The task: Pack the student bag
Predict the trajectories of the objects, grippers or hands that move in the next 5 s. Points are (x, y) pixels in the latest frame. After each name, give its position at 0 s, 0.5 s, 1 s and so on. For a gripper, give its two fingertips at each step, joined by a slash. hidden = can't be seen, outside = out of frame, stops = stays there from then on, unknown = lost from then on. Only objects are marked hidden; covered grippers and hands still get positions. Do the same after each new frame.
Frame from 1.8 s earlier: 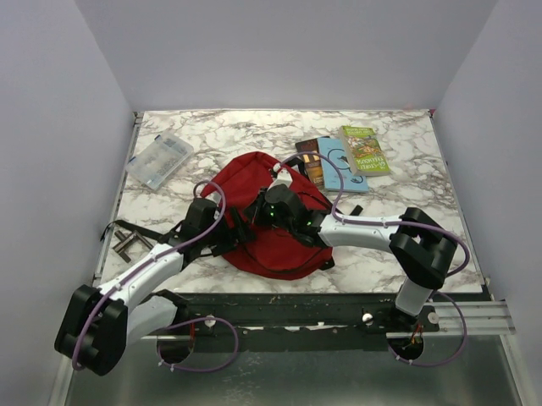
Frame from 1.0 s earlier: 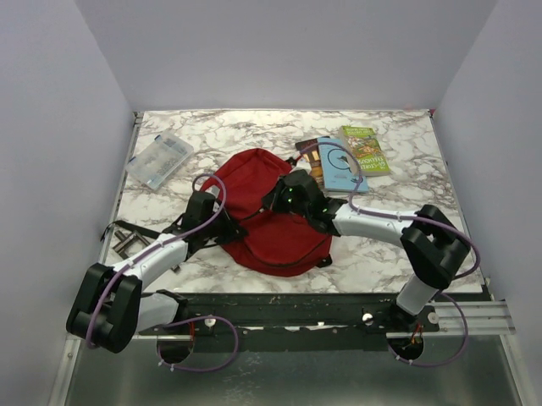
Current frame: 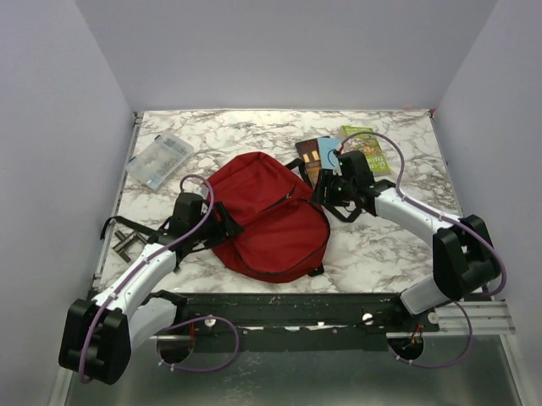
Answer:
red backpack: (268, 217) (261, 219) (254, 221) (251, 222) (252, 222) (252, 222) (254, 221) (255, 221) (255, 221) (252, 222) (250, 224)
robot's left gripper: (229, 237)/(243, 229) (235, 223)/(252, 215) (249, 224)/(267, 220) (250, 229)/(270, 225) (255, 226)/(274, 222) (266, 225)/(283, 218) (262, 231)/(277, 225) (259, 232)/(273, 226) (260, 230)/(273, 223) (253, 222)/(266, 212) (264, 220)/(283, 216)
robot's right gripper: (312, 200)/(325, 201) (303, 242)/(309, 243) (299, 215)/(311, 211) (289, 220)/(295, 210) (288, 208)/(288, 208) (292, 217)/(294, 216) (296, 213)/(300, 210) (296, 210)/(298, 208) (297, 206)/(297, 206) (296, 219)/(296, 219) (292, 231)/(292, 231)

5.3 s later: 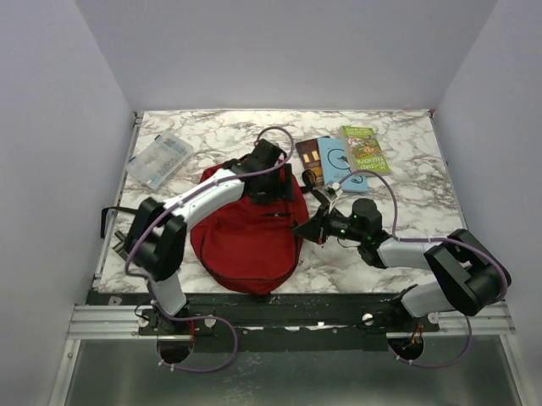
red backpack: (249, 225) (249, 225) (248, 225) (248, 224) (247, 224) (247, 224) (245, 221) (243, 207) (244, 200) (246, 202) (250, 200)
robot's left gripper: (269, 203)/(293, 200) (275, 200)/(275, 200) (268, 174)/(277, 171) (272, 230)/(290, 229) (283, 264)/(297, 270) (285, 270)/(295, 279) (282, 273)/(282, 273) (270, 269)/(270, 269) (274, 262)/(274, 262) (270, 257)/(270, 257) (213, 246)/(213, 246)
robot's right gripper: (292, 231)/(292, 231) (291, 256)/(291, 256) (289, 266)/(289, 266) (292, 242)/(303, 241) (291, 244)/(310, 251) (287, 251)/(301, 257) (289, 251)/(290, 252) (294, 212)/(294, 212) (291, 238)/(305, 245) (281, 244)/(281, 245) (293, 240)/(293, 240)

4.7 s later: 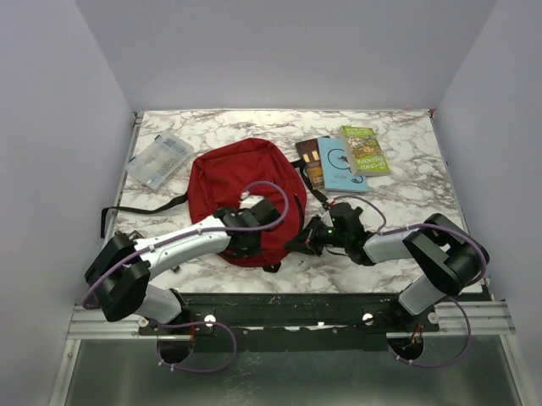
green book: (365, 151) (365, 151) (365, 151) (365, 151) (365, 151) (365, 150) (363, 149) (363, 140) (356, 155) (349, 183) (337, 206)
robot's left gripper: (250, 252)/(250, 252) (202, 235)/(202, 235) (204, 214)/(204, 214) (204, 213)/(223, 203) (245, 200)/(266, 205) (244, 206)/(265, 214) (244, 206)/(265, 214) (255, 217)/(276, 228) (281, 223)/(301, 237) (289, 230)/(292, 232) (286, 193)/(286, 193)
robot's right gripper: (286, 245)/(286, 245) (292, 239)/(292, 239) (291, 239)/(292, 240) (306, 219)/(319, 226) (359, 173)/(367, 189) (368, 165)/(369, 182) (373, 161)/(370, 171) (372, 160)/(372, 160) (374, 161)/(375, 162) (370, 195)/(371, 196) (363, 213)/(364, 214)

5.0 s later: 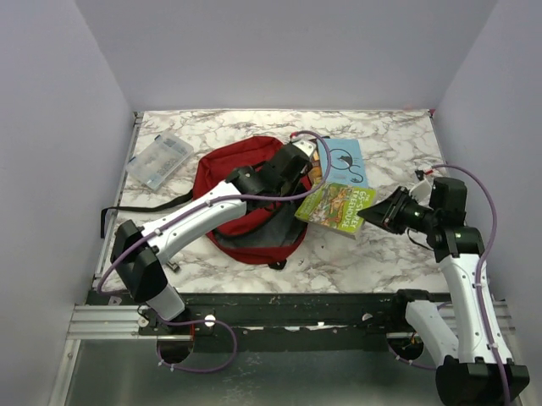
red backpack: (253, 200) (262, 211) (266, 208) (265, 206) (273, 212) (277, 217) (270, 220) (260, 223) stops
green book: (335, 207) (307, 218) (293, 213) (294, 212) (300, 209) (290, 202) hidden hidden hidden hidden (253, 218)
robot's left gripper: (285, 189)/(285, 189) (289, 179)/(289, 179) (279, 196)/(297, 209) (274, 197)/(292, 209) (272, 169)/(272, 169) (286, 169)/(286, 169) (288, 174)/(288, 174) (283, 183)/(283, 183) (274, 201)/(274, 201) stops
robot's right gripper: (361, 214)/(362, 215) (334, 233)/(334, 235) (310, 211)/(311, 213) (311, 210)/(312, 212) (318, 212)/(318, 214) (302, 203)/(303, 205) (283, 212)/(284, 214) (269, 228)/(270, 229) (280, 218)/(291, 222) (346, 182)/(360, 196) (360, 184)/(365, 200)

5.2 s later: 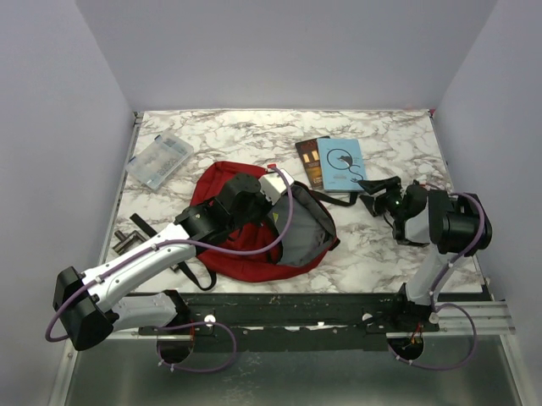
red backpack: (260, 223) (261, 223) (261, 223) (262, 223) (261, 225) (253, 229) (242, 221) (252, 227) (263, 232) (266, 231) (268, 230)
light blue book: (342, 165) (340, 170) (338, 175) (330, 189) (302, 227) (272, 239) (264, 216) (261, 217) hidden (259, 220) hidden
robot's left gripper: (270, 203)/(270, 203) (272, 203)/(272, 203) (265, 196)/(265, 196) (253, 188)/(253, 188) (255, 191)/(255, 191) (263, 201)/(263, 201) (267, 205)/(267, 205) (276, 196)/(276, 196) (281, 201)/(281, 201) (275, 199)/(275, 199) (283, 227)/(283, 227)
robot's right gripper: (360, 182)/(362, 195) (360, 181)/(360, 183) (368, 161)/(368, 161) (360, 200)/(361, 200) (334, 223)/(334, 223) (284, 228)/(285, 228) (287, 207)/(288, 207) (272, 216)/(272, 217) (270, 220)/(278, 226) (318, 184)/(340, 191) (342, 170)/(357, 184)

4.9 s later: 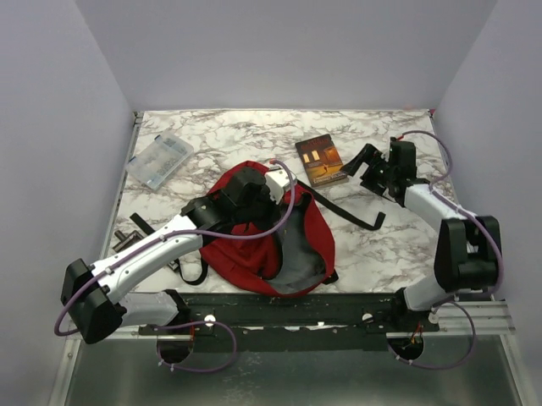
dark brown book: (321, 161) (321, 161) (321, 161) (322, 161) (318, 161) (317, 161) (317, 161) (314, 160) (310, 162) hidden hidden
robot's left gripper: (281, 217)/(281, 217) (282, 235)/(284, 237) (291, 179)/(313, 195) (316, 165)/(337, 183) (320, 162)/(336, 182) (309, 167)/(330, 179) (297, 151)/(317, 143) (298, 163)/(318, 156) (303, 162)/(327, 171) (304, 166)/(323, 180) (310, 169)/(310, 169)
robot's right gripper: (343, 170)/(360, 183) (337, 171)/(349, 181) (345, 176)/(348, 179) (339, 175)/(339, 175) (333, 169)/(333, 169) (332, 164)/(337, 171) (332, 168)/(340, 175) (325, 168)/(330, 171) (325, 169)/(325, 169) (318, 167)/(318, 167) (318, 165)/(319, 168)

